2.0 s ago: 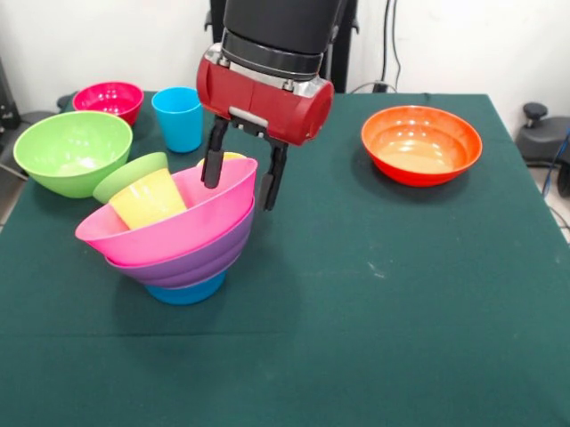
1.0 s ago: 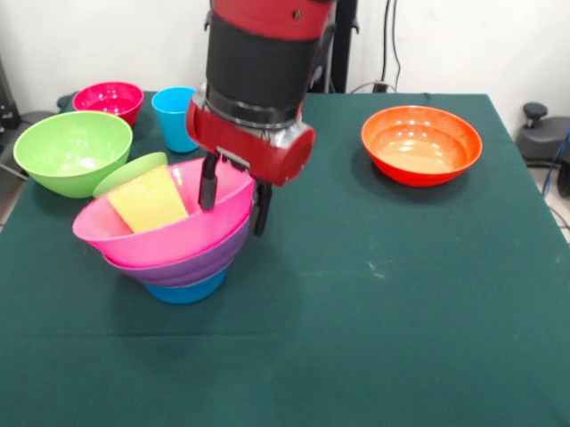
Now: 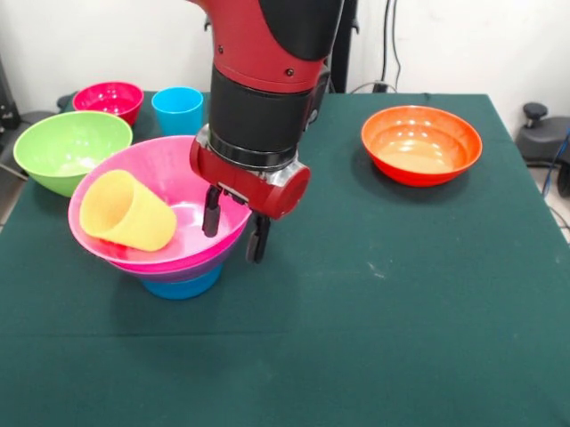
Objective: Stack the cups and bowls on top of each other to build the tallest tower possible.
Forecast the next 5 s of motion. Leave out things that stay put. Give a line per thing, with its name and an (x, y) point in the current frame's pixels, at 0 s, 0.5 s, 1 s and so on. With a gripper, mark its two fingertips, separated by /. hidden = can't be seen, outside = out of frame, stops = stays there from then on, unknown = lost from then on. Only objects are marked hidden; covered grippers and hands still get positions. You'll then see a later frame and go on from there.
yellow cup: (126, 211) (126, 203) (126, 198) (126, 203) (126, 201) (126, 201) (126, 202) (126, 202) (126, 200) (128, 199) (130, 221)
gripper: (246, 260)/(215, 240) (234, 252)/(203, 231) (231, 206)/(201, 185) (193, 154)/(162, 133) (114, 179)/(88, 160) (138, 216)/(113, 200) (184, 234)/(156, 219) (181, 231)/(152, 216) (176, 225)/(147, 210) (189, 203)/(161, 190) (194, 187)/(167, 175)

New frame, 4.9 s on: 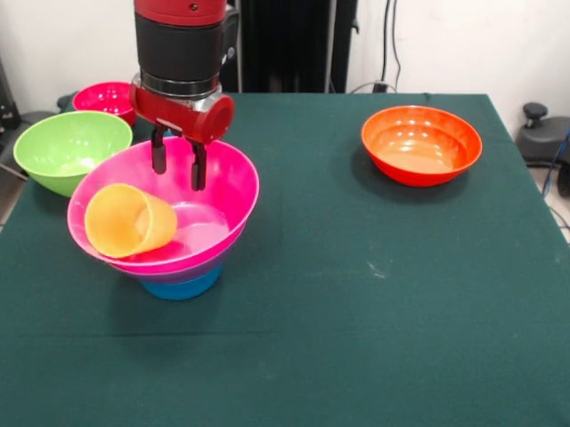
yellow cup: (130, 221) (132, 223) (121, 212) (121, 212) (121, 212) (131, 218) (151, 221) (149, 218) (142, 211) (130, 209) (126, 207)
gripper: (195, 189)/(168, 176) (186, 170)/(158, 157) (167, 136)/(137, 122) (129, 154)/(97, 140) (132, 205)/(102, 193) (184, 235)/(153, 225) (204, 240)/(172, 231) (193, 233)/(161, 225) (169, 211)/(136, 202) (142, 202)/(111, 193) (133, 203)/(103, 193)

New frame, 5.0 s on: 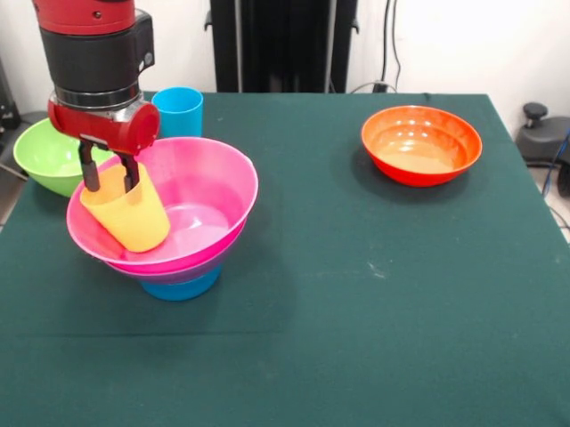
yellow cup: (126, 207) (128, 208) (133, 210) (141, 213) (145, 213) (155, 215) (165, 215) (170, 215) (172, 217) (179, 225) (185, 231)
gripper: (133, 202)/(104, 193) (136, 203)/(107, 194) (145, 205)/(115, 196) (156, 206)/(125, 197) (161, 207)/(130, 198) (166, 208)/(135, 200) (183, 211)/(152, 203) (188, 211)/(157, 203) (192, 213)/(160, 206) (198, 225)/(166, 219) (206, 235)/(173, 229)

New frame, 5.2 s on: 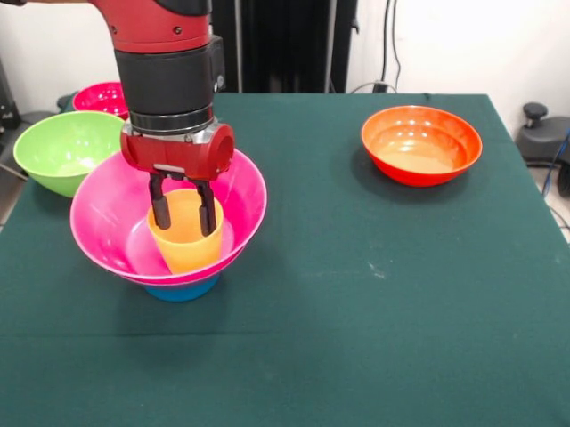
yellow cup: (185, 231) (190, 230) (194, 223) (194, 222) (192, 221) (191, 221) (196, 211) (197, 203) (182, 206) (176, 226) (164, 230)
gripper: (206, 235)/(174, 229) (211, 233)/(177, 226) (215, 222)/(181, 215) (216, 218)/(183, 211) (215, 216)/(182, 209) (213, 215)/(181, 208) (218, 202)/(186, 194) (223, 179)/(194, 170) (203, 188)/(172, 179) (161, 218)/(125, 209) (142, 226)/(107, 215)

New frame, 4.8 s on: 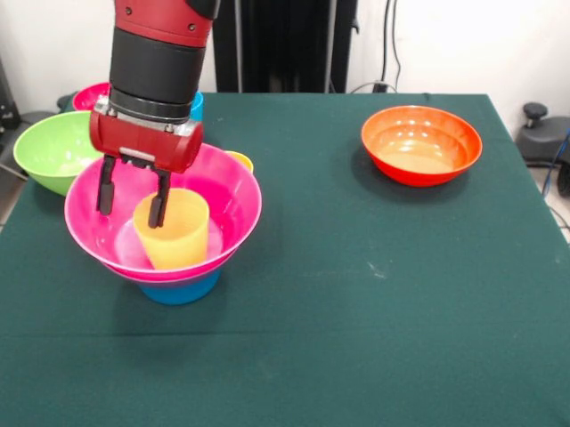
yellow cup: (173, 230) (151, 230) (149, 233) (157, 233) (167, 234) (175, 235) (181, 235) (168, 233) (156, 232) (149, 232) (149, 232)
gripper: (153, 226)/(117, 216) (129, 222)/(96, 212) (138, 218)/(108, 207) (146, 215)/(116, 205) (150, 215)/(119, 205) (161, 219)/(129, 208) (169, 220)/(135, 210) (166, 216)/(133, 205) (143, 209)/(111, 197) (124, 217)/(91, 204) (118, 221)/(85, 208)

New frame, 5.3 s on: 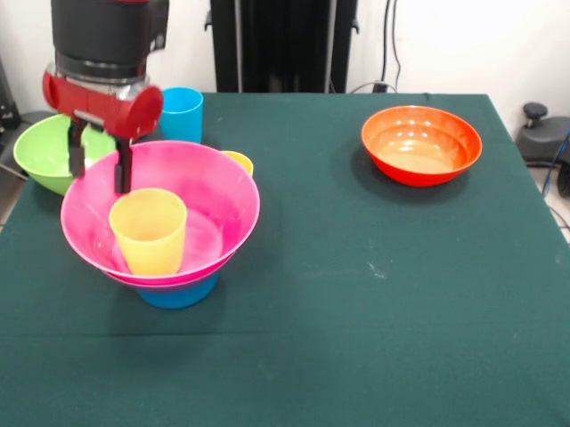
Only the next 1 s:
gripper: (124, 184)/(93, 171) (147, 124)/(116, 111) (195, 118)/(160, 107)

